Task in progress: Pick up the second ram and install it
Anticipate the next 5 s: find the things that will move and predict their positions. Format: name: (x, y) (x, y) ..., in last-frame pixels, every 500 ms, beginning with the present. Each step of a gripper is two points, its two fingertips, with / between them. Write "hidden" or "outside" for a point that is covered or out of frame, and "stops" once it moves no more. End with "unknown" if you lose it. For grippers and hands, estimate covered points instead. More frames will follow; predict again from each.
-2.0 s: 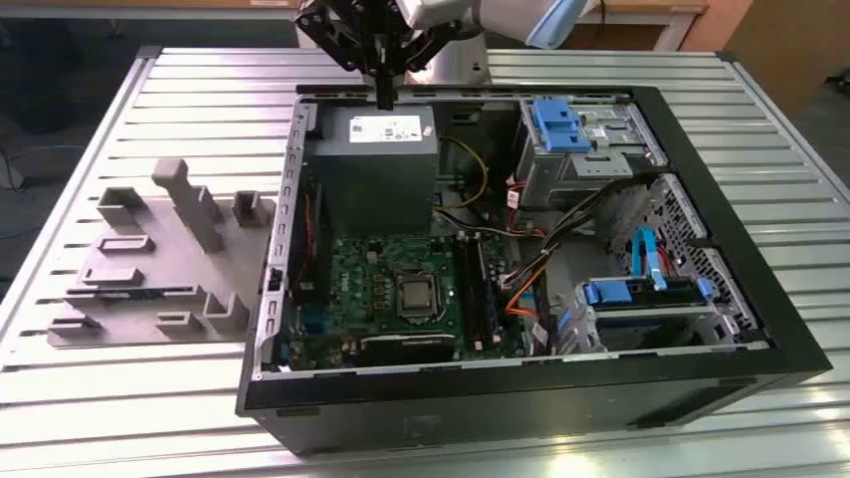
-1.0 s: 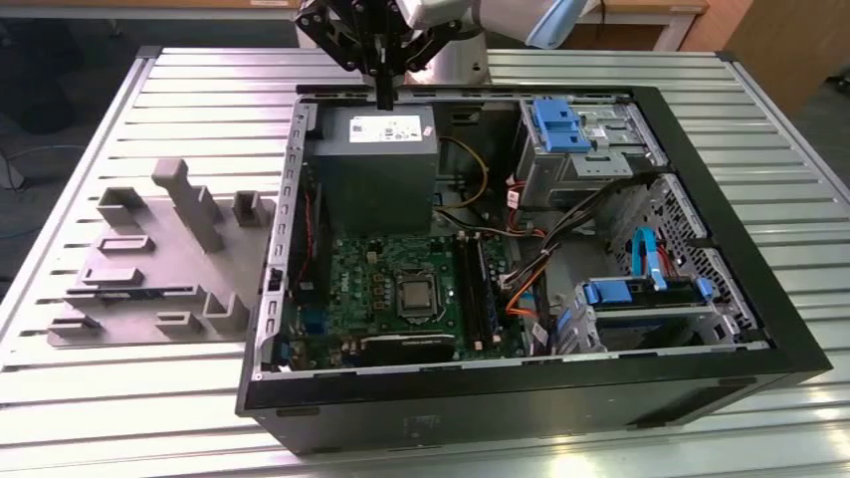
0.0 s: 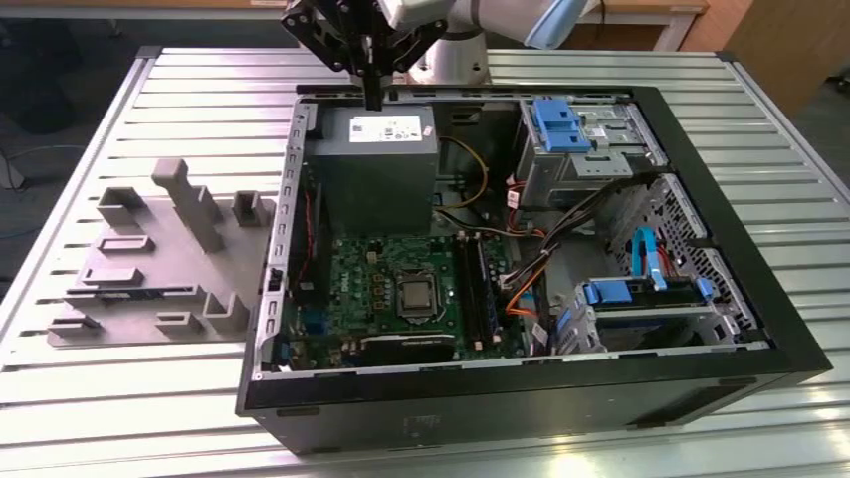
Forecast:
gripper: (380, 127)/(379, 127) (370, 128)/(369, 128) (358, 128)/(357, 128) (345, 129)/(345, 129) (334, 129)/(333, 129) (323, 130)/(323, 130) (315, 130)/(315, 130) (303, 131)/(303, 131) (288, 132)/(288, 132) (276, 133)/(276, 133) (264, 133)/(263, 133)

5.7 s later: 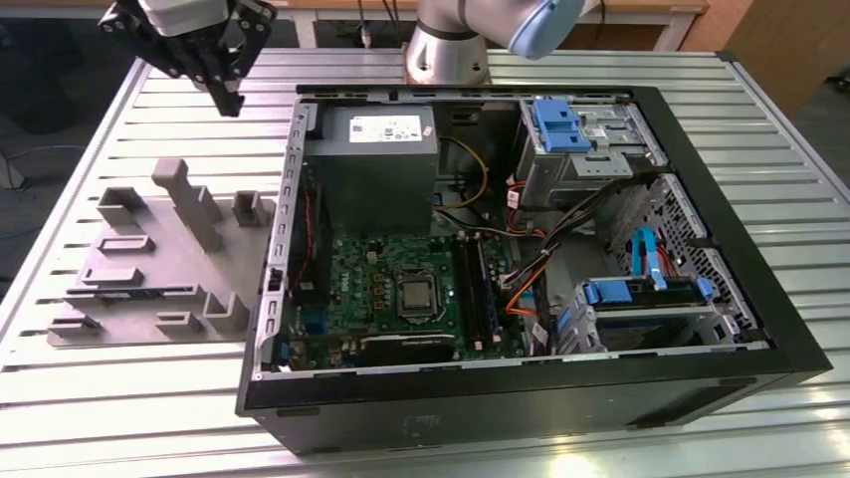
gripper: (244, 134)/(243, 134) (229, 135)/(229, 135) (214, 138)/(214, 138) (203, 142)/(203, 142) (196, 148)/(196, 148) (188, 155)/(187, 155) (176, 161)/(175, 161) (166, 167)/(165, 167) (155, 172)/(155, 172) (146, 179)/(145, 179) (136, 184)/(136, 184)

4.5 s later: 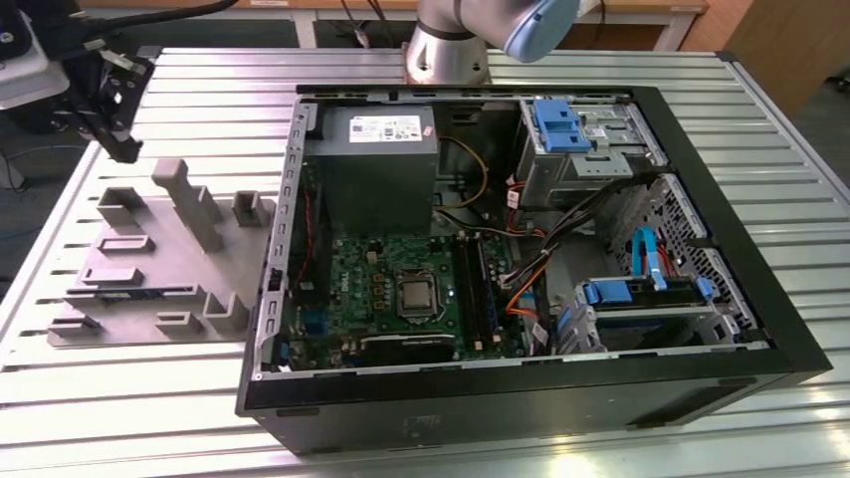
gripper: (146, 179)/(145, 179) (136, 184)/(136, 184) (129, 190)/(128, 190) (124, 196)/(123, 196) (120, 204)/(120, 204) (119, 212)/(118, 212) (117, 220)/(117, 220) (116, 229)/(116, 229) (116, 236)/(115, 236) (116, 242)/(115, 242) (116, 244)/(115, 244)

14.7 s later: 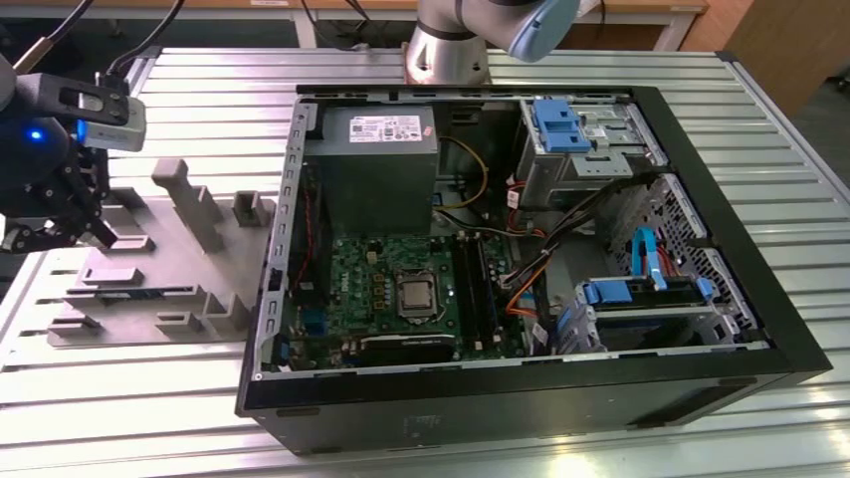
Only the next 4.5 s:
gripper: (118, 260)/(117, 261) (118, 261)/(118, 261) (118, 263)/(118, 263) (120, 266)/(119, 266) (119, 269)/(119, 270) (117, 273)/(117, 274) (117, 279)/(117, 279) (119, 289)/(118, 289) (121, 295)/(121, 295) (125, 299)/(125, 300)

